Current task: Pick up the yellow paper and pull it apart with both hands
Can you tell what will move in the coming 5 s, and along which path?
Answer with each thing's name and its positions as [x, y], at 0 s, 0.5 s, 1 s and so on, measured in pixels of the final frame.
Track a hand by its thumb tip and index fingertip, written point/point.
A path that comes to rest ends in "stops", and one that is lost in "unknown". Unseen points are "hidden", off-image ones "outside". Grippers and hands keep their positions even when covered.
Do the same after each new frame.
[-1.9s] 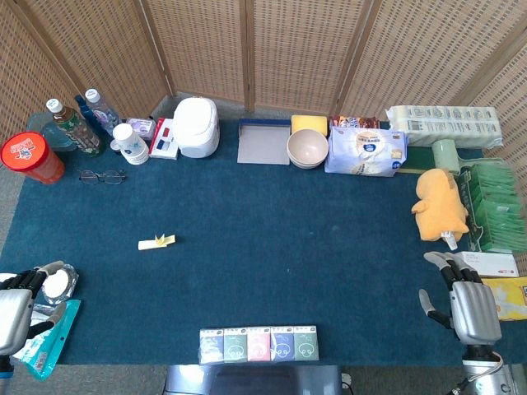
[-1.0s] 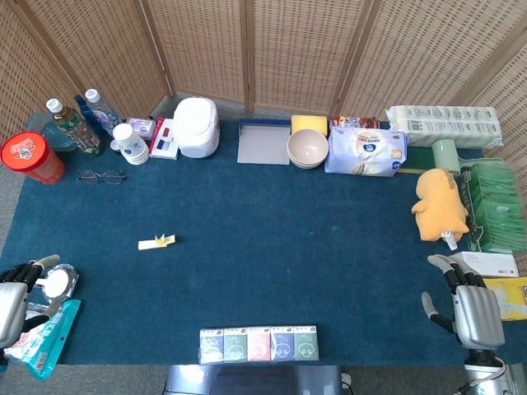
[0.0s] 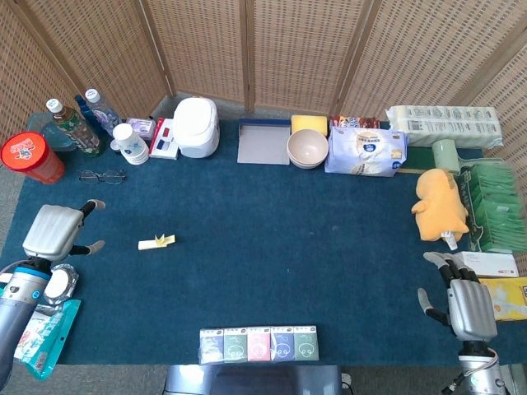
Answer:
yellow paper strip: [154, 243] [154, 243] [154, 243] [154, 243] [154, 243] [154, 243] [154, 243] [155, 244] [157, 242] [179, 243] [210, 249]
folded yellow paper piece: [165, 240] [165, 240] [165, 240] [165, 240] [165, 240] [165, 240] [165, 240] [166, 243] [168, 243] [189, 249] [220, 257]
left robot hand: [103, 243]/[104, 205] [120, 242]/[122, 217] [133, 245]/[130, 228] [134, 250]/[136, 234] [141, 249]/[143, 234] [143, 249]/[146, 236] [144, 250]/[146, 239] [145, 251]/[146, 241] [146, 245]/[148, 236] [166, 243]/[171, 235] [198, 248]/[204, 239]
right robot hand: [420, 289]/[424, 254] [422, 289]/[427, 255] [421, 290]/[426, 257] [420, 290]/[425, 256] [423, 290]/[429, 257] [423, 290]/[429, 257] [425, 292]/[431, 258] [426, 292]/[432, 258] [419, 288]/[424, 254] [380, 276]/[382, 240] [341, 266]/[341, 226]

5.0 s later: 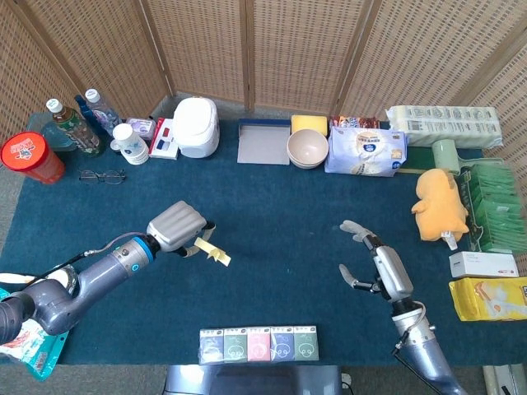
yellow paper strip: [210, 249] [242, 258] [249, 256] [254, 254] [256, 255] stops
folded yellow paper piece: [220, 257] [252, 265] [261, 263] [265, 261] stops
left robot hand: [198, 248]/[204, 239] [230, 254]/[236, 247] [236, 252]/[242, 244] [240, 251]/[247, 244] [243, 252]/[250, 245] [244, 254]/[251, 246] stops
right robot hand: [341, 266]/[341, 226] [324, 264]/[318, 232] [313, 263]/[310, 227] [297, 267]/[294, 237] [283, 274]/[277, 245] [276, 275]/[268, 247] [272, 272]/[264, 249] [270, 268]/[263, 253] [268, 269]/[262, 257] [268, 270]/[262, 259] [267, 271]/[264, 264]

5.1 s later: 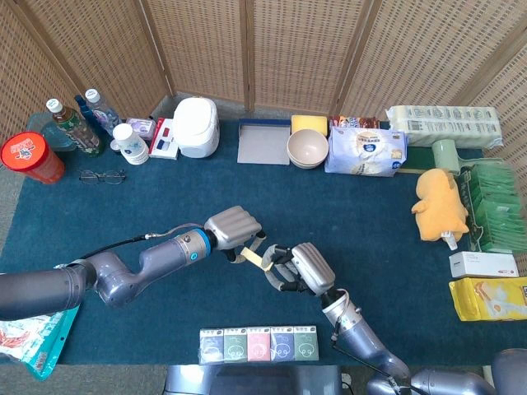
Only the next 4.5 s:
yellow paper strip: [255, 258] [255, 259] [254, 260] [244, 258] [230, 249] [217, 235] [222, 236] [212, 239] stops
folded yellow paper piece: [266, 265] [266, 266] [267, 265] [271, 264] [281, 265] [284, 271] [281, 276] stops
left robot hand: [244, 258]/[251, 250] [245, 258]/[252, 250] [243, 259]/[251, 251] [233, 257]/[240, 249] [218, 249]/[225, 241] [206, 236]/[213, 226] [211, 234]/[226, 215] [182, 235]/[202, 194] [107, 254]/[114, 208] [59, 274]/[58, 227]
right robot hand: [267, 272]/[264, 265] [266, 272]/[264, 266] [268, 270]/[267, 265] [275, 268]/[274, 263] [287, 265]/[284, 255] [309, 259]/[301, 235] [327, 252]/[323, 219] [345, 248]/[343, 214] [379, 254]/[380, 216] [394, 265]/[397, 224]

